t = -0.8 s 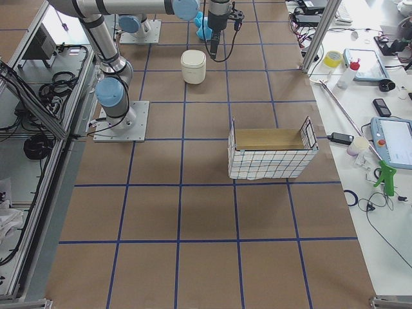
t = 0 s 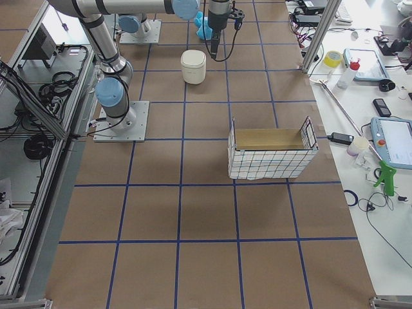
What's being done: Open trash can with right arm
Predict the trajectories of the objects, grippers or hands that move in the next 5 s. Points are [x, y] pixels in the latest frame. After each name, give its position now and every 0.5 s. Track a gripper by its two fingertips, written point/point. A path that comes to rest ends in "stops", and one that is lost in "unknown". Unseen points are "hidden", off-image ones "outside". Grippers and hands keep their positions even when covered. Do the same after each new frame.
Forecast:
robot gripper: [213, 59]/[214, 58] [213, 59]/[213, 58] [213, 59]/[213, 58] [212, 59]/[213, 58] [212, 59]/[213, 58] [212, 59]/[213, 58] [212, 59]/[213, 58] [212, 59]/[213, 58] [212, 59]/[213, 58] [209, 55]/[210, 54] [205, 53]/[206, 53]

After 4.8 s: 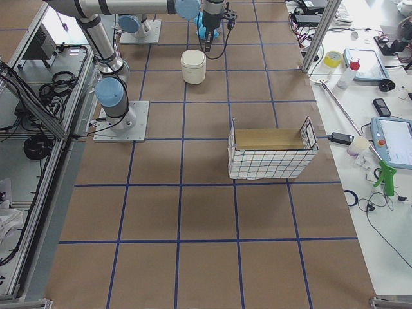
robot gripper: [207, 52]/[208, 52] [202, 55]/[203, 54] [197, 57]/[197, 57] [193, 59]/[194, 59] [193, 61]/[193, 61] [192, 63]/[192, 63] [193, 62]/[194, 62] [200, 57]/[201, 56] [210, 54]/[210, 54] [215, 55]/[216, 53] [217, 57]/[217, 53]

